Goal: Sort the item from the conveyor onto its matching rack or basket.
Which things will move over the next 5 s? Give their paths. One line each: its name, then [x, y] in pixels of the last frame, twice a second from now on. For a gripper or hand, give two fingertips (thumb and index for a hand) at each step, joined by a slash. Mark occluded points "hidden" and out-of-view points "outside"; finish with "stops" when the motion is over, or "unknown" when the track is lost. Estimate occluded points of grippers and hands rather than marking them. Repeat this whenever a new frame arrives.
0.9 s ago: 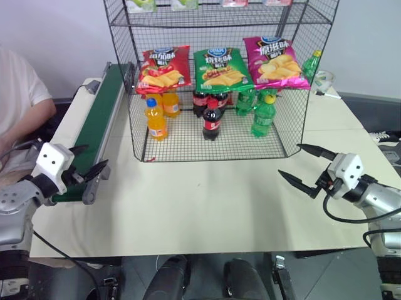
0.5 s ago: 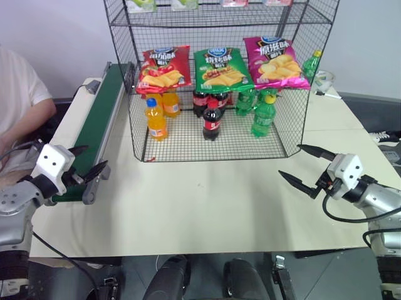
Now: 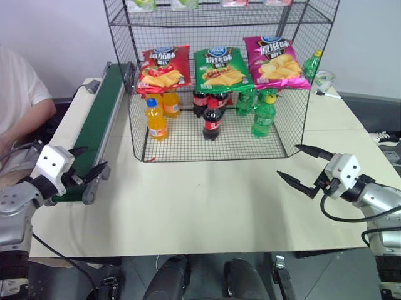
red chip bag: [165, 69] [165, 69] [165, 69] [143, 60] [129, 61] [119, 66] [111, 73] [107, 82] [102, 92] [97, 103] [93, 116]
left gripper: [88, 147]/[108, 162] [90, 148]/[110, 162] [93, 152]/[112, 166] [94, 147]/[113, 161] [97, 150]/[115, 164] [100, 155]/[117, 169] [99, 160]/[116, 175] [81, 167]/[100, 182] [47, 178]/[71, 198] [31, 184]/[56, 204] [33, 181]/[58, 201]
right gripper: [294, 145]/[276, 171] [294, 143]/[276, 168] [292, 141]/[274, 166] [290, 139]/[272, 165] [288, 139]/[270, 165] [287, 139]/[269, 165] [284, 140]/[267, 166] [269, 145]/[254, 171] [247, 153]/[237, 182] [237, 166]/[232, 197] [233, 171]/[230, 203]
human hand on the right: outside outside [122, 74]/[137, 90] [108, 43]/[119, 61] [105, 49]/[113, 63] [105, 67]/[111, 76] outside outside outside outside outside

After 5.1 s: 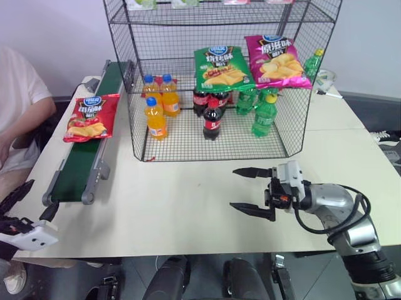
red chip bag: [92, 118] [86, 132] [80, 148] [75, 160] [69, 170] [77, 159] [108, 114] [137, 76] [152, 72] [154, 67] [154, 67]
left gripper: [34, 180]/[58, 200] [43, 179]/[65, 200] [43, 181]/[65, 201] [52, 181]/[66, 198] [64, 182]/[65, 196] [77, 162]/[75, 173] [103, 107]/[102, 119] [131, 70]/[132, 80] [154, 74]/[152, 80] [155, 72]/[154, 81] [146, 52]/[152, 89]
right gripper: [232, 171]/[229, 204] [229, 168]/[226, 201] [231, 166]/[226, 199] [231, 166]/[226, 198] [232, 165]/[226, 196] [238, 151]/[228, 180] [251, 126]/[231, 151] [258, 118]/[234, 142] [261, 114]/[236, 136] [259, 115]/[234, 138] [259, 118]/[234, 140]

